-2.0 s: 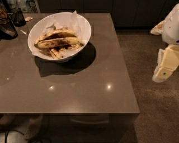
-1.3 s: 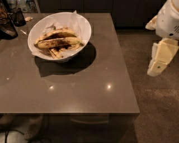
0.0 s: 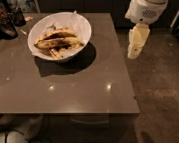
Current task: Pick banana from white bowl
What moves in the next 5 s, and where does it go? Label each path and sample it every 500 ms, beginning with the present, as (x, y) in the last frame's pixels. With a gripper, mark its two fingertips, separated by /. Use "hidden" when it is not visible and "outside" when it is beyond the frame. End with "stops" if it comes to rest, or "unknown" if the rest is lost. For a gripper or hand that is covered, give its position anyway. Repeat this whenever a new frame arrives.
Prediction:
robot gripper: (131, 57)/(126, 17) (117, 42)/(112, 5) (100, 33)/(95, 0) (96, 32)/(92, 2) (88, 34)/(84, 7) (80, 35)/(78, 13) (73, 36)/(73, 16) (68, 36)/(71, 18) (67, 38)/(70, 19) (67, 39)/(70, 21) (65, 40)/(69, 23)

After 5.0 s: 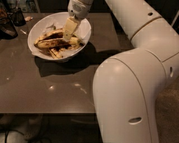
overripe spotted banana: (60, 42) (60, 42) (60, 42) (60, 42) (59, 43) (59, 43) (59, 43) (59, 43) (59, 43) (61, 41) (63, 40)
robot gripper: (65, 40)/(69, 23) (66, 41)/(69, 26) (66, 42)/(69, 29) (67, 42)/(69, 32) (67, 43)/(69, 34) (67, 45)/(69, 36) (68, 46)/(69, 38) (68, 46)/(69, 38) (67, 46)/(69, 38) (69, 43)/(71, 36) (71, 41)/(73, 33)

